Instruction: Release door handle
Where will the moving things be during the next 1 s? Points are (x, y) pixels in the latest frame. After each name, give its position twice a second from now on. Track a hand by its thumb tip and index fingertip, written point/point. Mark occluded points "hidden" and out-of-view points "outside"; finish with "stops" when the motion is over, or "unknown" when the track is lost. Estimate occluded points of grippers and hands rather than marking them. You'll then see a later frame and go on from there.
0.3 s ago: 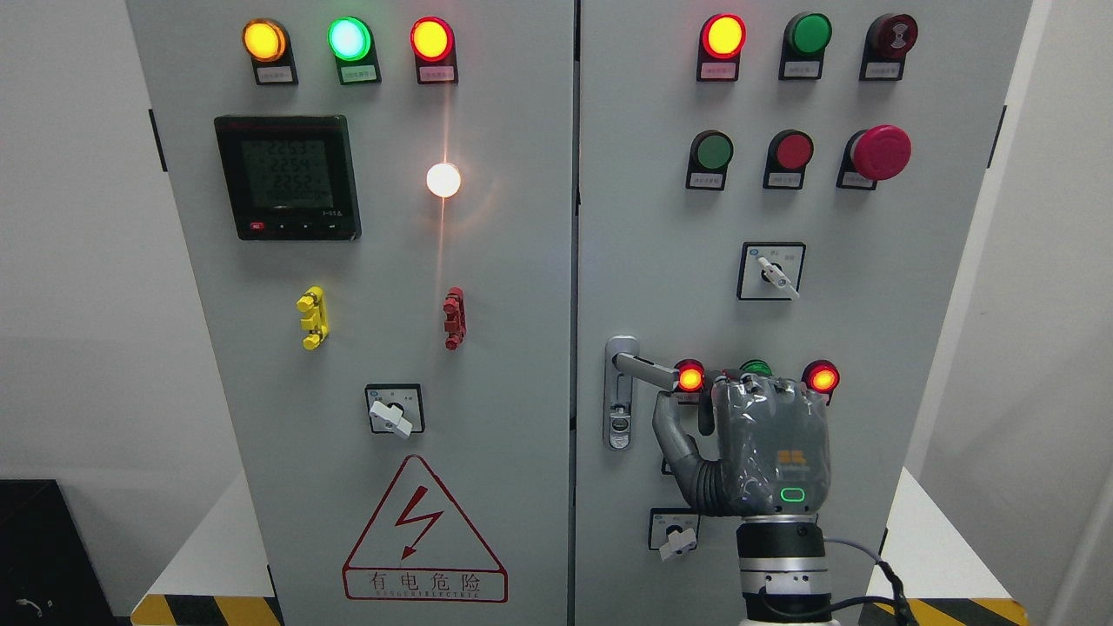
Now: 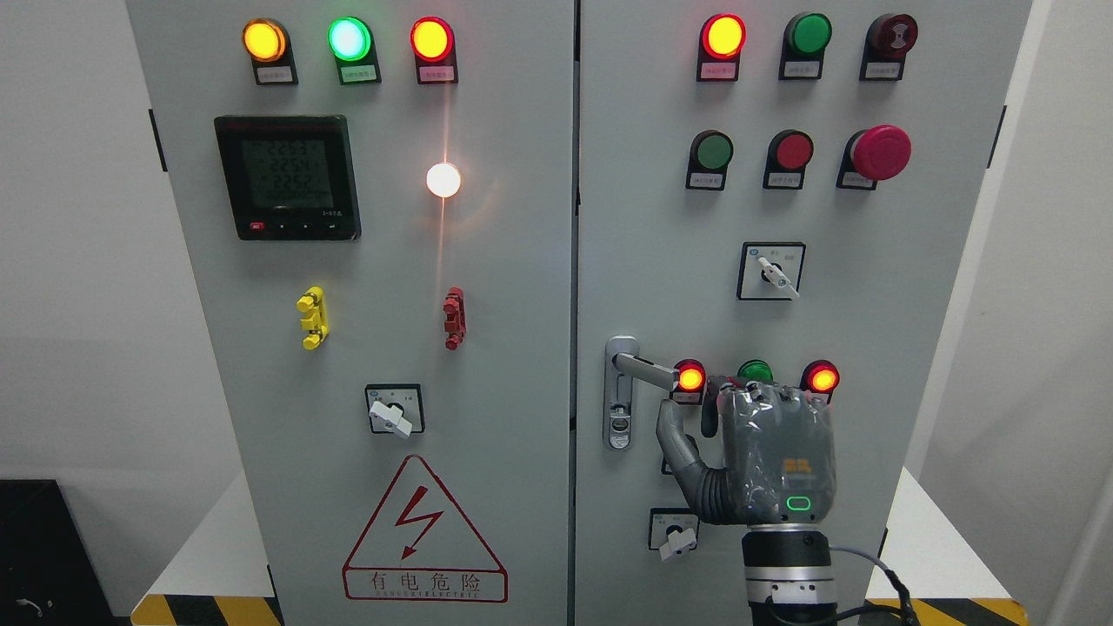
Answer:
grey robot hand: (668, 403)/(713, 381) (680, 426)/(722, 414) (699, 466)/(730, 423)

